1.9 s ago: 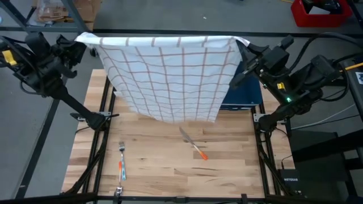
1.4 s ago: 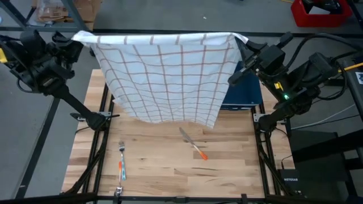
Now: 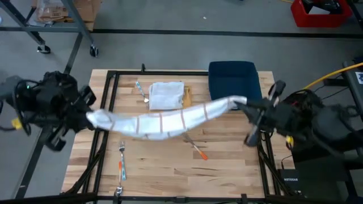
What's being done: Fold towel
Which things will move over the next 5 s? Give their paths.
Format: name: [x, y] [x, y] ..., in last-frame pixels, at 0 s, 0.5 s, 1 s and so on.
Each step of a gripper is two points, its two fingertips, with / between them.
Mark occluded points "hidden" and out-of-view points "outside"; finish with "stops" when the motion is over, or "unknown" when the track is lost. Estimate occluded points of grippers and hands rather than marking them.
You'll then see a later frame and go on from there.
white towel with red checks: [164, 122] [167, 144] [170, 155] [170, 148] [172, 144] [174, 143] [173, 148] [173, 155] [173, 161] [174, 164] [173, 157]
robot's left gripper: [101, 117]/[101, 117] [103, 145]/[103, 145] [111, 135]/[111, 135] [119, 123]/[119, 123] [130, 122]/[130, 122] [136, 121]/[136, 121] [133, 145]/[133, 145] [130, 168]/[130, 168] [129, 188]/[129, 188] [128, 190]/[128, 190] [125, 167]/[125, 167]
robot's right gripper: [232, 100]/[232, 100] [228, 145]/[228, 145] [220, 138]/[220, 138] [211, 121]/[211, 121] [205, 108]/[205, 108] [204, 104]/[204, 104] [208, 129]/[208, 129] [217, 150]/[217, 150] [218, 176]/[218, 176] [221, 186]/[221, 185] [216, 163]/[216, 163]

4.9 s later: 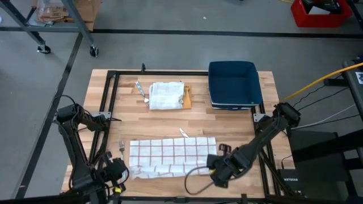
robot's left gripper: [125, 170]/[125, 170] [128, 156]/[128, 156] [129, 152]/[130, 153] [127, 143]/[130, 146] [124, 139]/[127, 141] [132, 151]/[133, 153] [141, 166]/[141, 167] [141, 166]/[141, 167] [142, 172]/[142, 172] stops
robot's right gripper: [216, 168]/[216, 168] [217, 153]/[217, 153] [215, 147]/[215, 145] [214, 143]/[215, 138] [211, 158]/[212, 152] [209, 158]/[210, 152] [210, 157]/[210, 152] [211, 154]/[211, 153] [211, 156]/[212, 151] [213, 156]/[214, 151] [214, 154]/[214, 148]

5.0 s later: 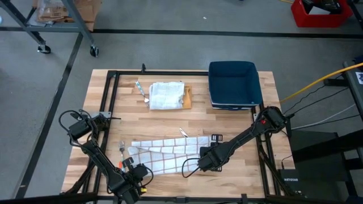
robot's left gripper: [140, 175]/[140, 175] [140, 175]/[140, 175] [140, 175]/[140, 175] [140, 175]/[140, 175] [140, 175]/[140, 175] [137, 169]/[137, 169] [136, 168]/[136, 168] [138, 167]/[139, 167] [141, 161]/[141, 161] [142, 154]/[142, 156] [141, 149]/[140, 155]
robot's right gripper: [214, 154]/[214, 148] [214, 150]/[214, 150] [217, 146]/[217, 145] [210, 135]/[210, 135] [208, 130]/[208, 129] [209, 138]/[210, 132] [208, 136]/[210, 130] [211, 147]/[214, 142] [206, 149]/[208, 143] stops

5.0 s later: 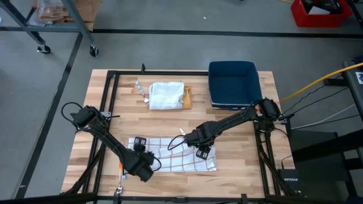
white towel with red checks: [172, 155] [172, 155] [171, 155] [167, 152] stops
robot's left gripper: [141, 149]/[140, 155] [140, 152]/[139, 154] [137, 143]/[137, 143] [132, 135]/[133, 137] [136, 141]/[137, 143] [140, 161]/[141, 162] [142, 147]/[142, 148] [148, 129]/[148, 129] [154, 134]/[154, 134] [160, 162]/[160, 165] [168, 175]/[166, 182]
robot's right gripper: [206, 149]/[208, 143] [205, 148]/[208, 142] [205, 148]/[208, 142] [205, 148]/[208, 142] [202, 148]/[204, 142] [201, 151]/[202, 145] [202, 160]/[204, 154] [188, 176]/[190, 170] [186, 180]/[187, 174] [192, 184]/[191, 177] [199, 185]/[197, 178]

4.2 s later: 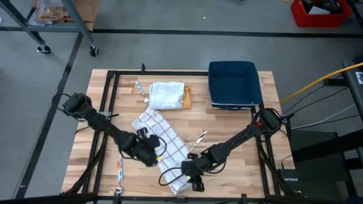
white towel with red checks: [166, 150] [166, 150] [166, 151] [166, 151] [166, 151] [164, 153] [164, 154] stops
robot's left gripper: [155, 144]/[156, 144] [164, 168]/[164, 173] [168, 177]/[166, 183] [169, 177]/[167, 183] [170, 177]/[168, 183] [168, 182]/[168, 182] [171, 181]/[171, 181] [169, 179]/[169, 179] [163, 189]/[164, 193] [157, 186]/[158, 190] [157, 176]/[157, 177]
robot's right gripper: [188, 183]/[187, 176] [195, 183]/[194, 177] [200, 185]/[197, 179] [197, 182]/[194, 175] [195, 181]/[193, 176] [191, 183]/[191, 182] [186, 180]/[186, 179] [188, 177]/[188, 177] [192, 182]/[191, 180] [192, 182]/[191, 177] [192, 181]/[191, 176]

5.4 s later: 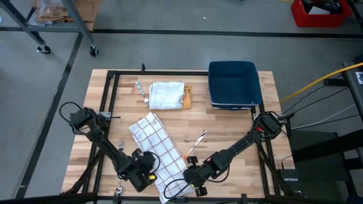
white towel with red checks: [162, 156] [155, 146] [155, 146] [155, 146] [155, 146] [155, 146] [155, 147] [154, 149] [154, 152] [154, 154] [152, 148]
robot's left gripper: [155, 164]/[155, 164] [146, 144]/[147, 144] [153, 154]/[153, 154] [153, 174]/[154, 180] [152, 180]/[153, 188] [152, 181]/[152, 189] [154, 182]/[154, 189] [153, 185]/[153, 185] [153, 193]/[153, 193] [153, 187]/[153, 187] [145, 166]/[145, 166]
robot's right gripper: [188, 183]/[186, 178] [185, 183]/[184, 177] [182, 178]/[181, 173] [181, 178]/[180, 173] [180, 180]/[178, 173] [178, 181]/[175, 171] [178, 180]/[176, 171] [178, 180]/[178, 179] [175, 188]/[174, 188] [171, 178]/[171, 177] [165, 161]/[165, 160]

